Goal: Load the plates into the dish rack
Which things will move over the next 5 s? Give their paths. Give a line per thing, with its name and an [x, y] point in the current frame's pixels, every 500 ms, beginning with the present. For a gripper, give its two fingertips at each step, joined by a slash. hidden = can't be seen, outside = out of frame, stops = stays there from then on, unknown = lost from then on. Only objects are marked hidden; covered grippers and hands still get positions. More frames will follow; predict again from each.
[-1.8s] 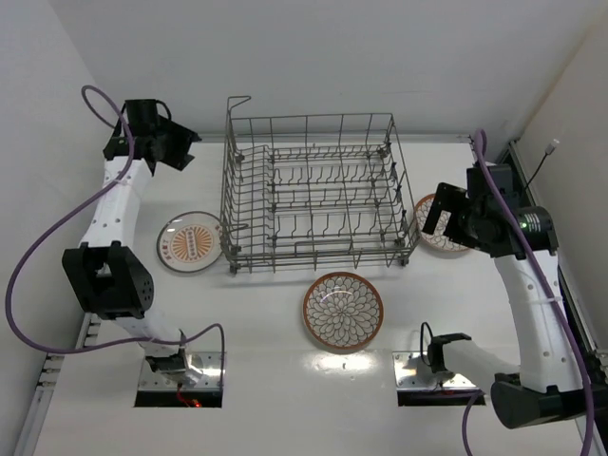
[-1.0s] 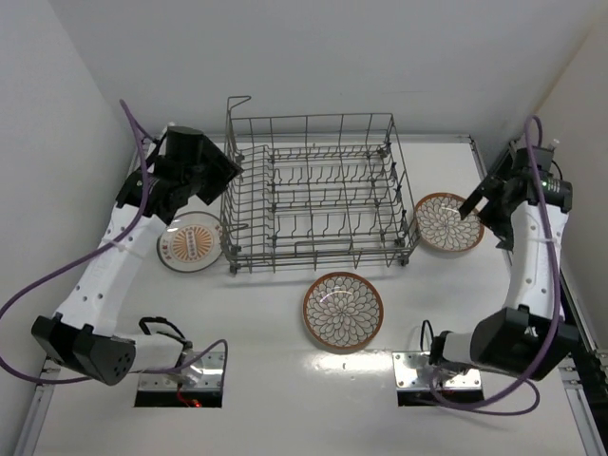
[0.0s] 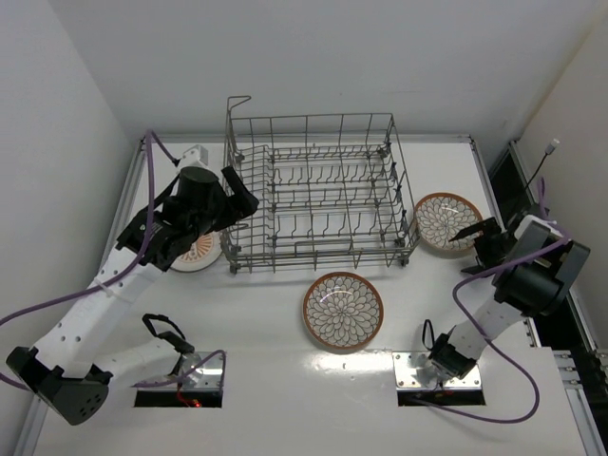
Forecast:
brown-rimmed petal-pattern plate: [448, 222] [447, 220] [480, 200] [474, 154] [414, 175] [402, 183] [392, 189] [386, 197] stops
robot's left gripper: [231, 212]/[257, 200] [239, 212]/[265, 202] [242, 212]/[268, 202] [245, 219]/[270, 208] [249, 219]/[274, 209] [244, 220]/[270, 210] stops
robot's right gripper: [453, 241]/[462, 267] [458, 244]/[458, 245] [492, 218]/[492, 218] [496, 176]/[496, 176] [441, 186]/[441, 186] [426, 183]/[427, 183] [415, 185]/[415, 185] [403, 188]/[404, 188] [393, 205]/[396, 205] [383, 187]/[410, 189] [386, 268]/[409, 280]

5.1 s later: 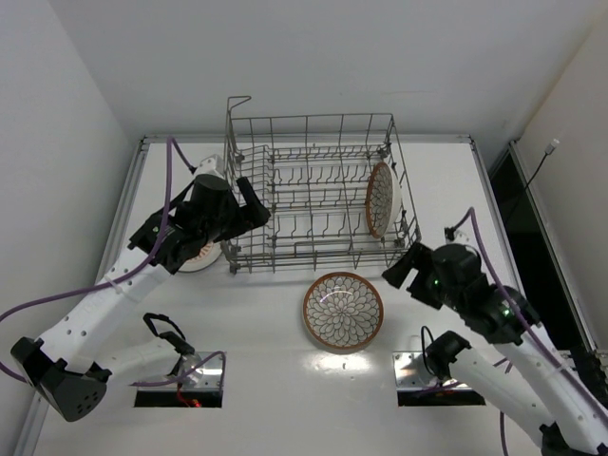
brown-rimmed petal-pattern plate: [343, 311] [343, 311] [344, 308] [366, 304] [375, 220] [382, 168] [376, 172] [371, 184] [370, 190] [367, 196] [367, 200]
robot's left gripper: [242, 223]/[269, 213] [244, 231]/[271, 221] [241, 229]/[269, 219] [236, 231]/[266, 221] [234, 231]/[264, 220] [235, 233]/[266, 224] [235, 233]/[266, 224] [230, 233]/[264, 224] [228, 233]/[262, 223] [227, 233]/[263, 225] [218, 231]/[256, 224]
robot's right gripper: [384, 275]/[406, 287] [371, 321]/[385, 338] [366, 329]/[366, 329] [392, 333]/[392, 333] [410, 252]/[410, 252] [407, 170]/[407, 170] [410, 170]/[411, 170] [391, 173]/[391, 173] [389, 176]/[389, 176] [378, 190]/[378, 189] [361, 197]/[385, 193]

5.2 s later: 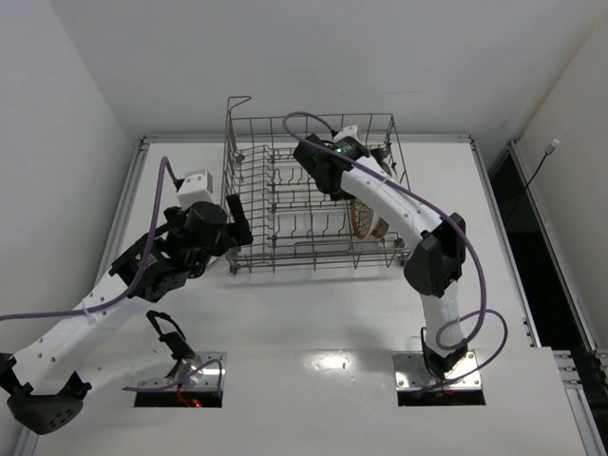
white plate with orange sunburst: [191, 241] [191, 241] [191, 241] [191, 241] [191, 241] [191, 241] [191, 241] [194, 237] [198, 231] [186, 214] [162, 172]
robot's left gripper: [210, 229]/[248, 222] [173, 208]/[207, 182] [191, 192]/[220, 160] [155, 174]/[181, 141] [141, 231]/[151, 199] [169, 267]/[178, 237] [165, 270]/[178, 242] [177, 269]/[185, 246] [190, 256]/[190, 255] [165, 239]/[166, 239] [151, 197]/[151, 197]
robot's right gripper: [355, 192]/[384, 189] [333, 205]/[369, 205] [326, 236]/[358, 230] [335, 247]/[366, 240] [337, 252]/[368, 245] [337, 261]/[368, 254] [339, 263]/[370, 256] [342, 263]/[373, 257] [345, 264]/[376, 259] [343, 265]/[373, 261] [331, 246]/[358, 242]

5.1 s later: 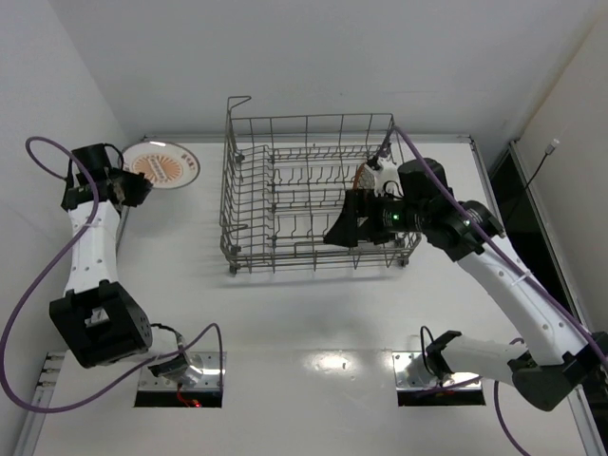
white plate with orange sunburst: [158, 165] [173, 111] [245, 150] [289, 177] [308, 165] [378, 156] [370, 186] [359, 196] [353, 201] stops
robot's left gripper: [150, 184]/[150, 184] [158, 140]/[158, 140] [222, 177]/[222, 177] [259, 198]/[259, 198] [273, 198]/[282, 190] [251, 181]/[265, 172] [244, 186]/[258, 177] [241, 192]/[256, 182] [242, 192]/[256, 183] [245, 192]/[260, 183] [249, 193]/[263, 184]
robot's right gripper: [326, 239]/[351, 236] [306, 198]/[313, 212] [299, 173]/[301, 189] [298, 181]/[299, 185] [325, 163]/[325, 164] [393, 161]/[395, 162] [373, 185]/[375, 185] [367, 183]/[369, 183] [357, 196]/[359, 195] [345, 194]/[364, 192] [354, 152]/[394, 152]

